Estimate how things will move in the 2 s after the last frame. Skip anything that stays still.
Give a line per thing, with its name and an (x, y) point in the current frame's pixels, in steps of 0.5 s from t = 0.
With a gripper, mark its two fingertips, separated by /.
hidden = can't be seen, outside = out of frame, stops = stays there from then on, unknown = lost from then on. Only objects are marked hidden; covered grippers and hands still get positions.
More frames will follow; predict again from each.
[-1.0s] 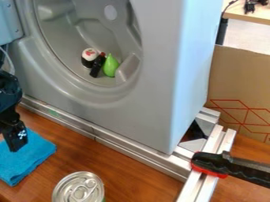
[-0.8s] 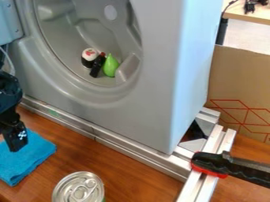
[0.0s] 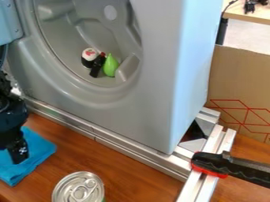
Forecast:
blue cloth: (19, 155) (19, 155) (20, 155) (40, 152) (60, 149)
robot gripper: (21, 162)/(15, 159) (20, 163)/(14, 159) (22, 164)/(16, 160) (46, 160)/(40, 156) (69, 156)/(64, 151)

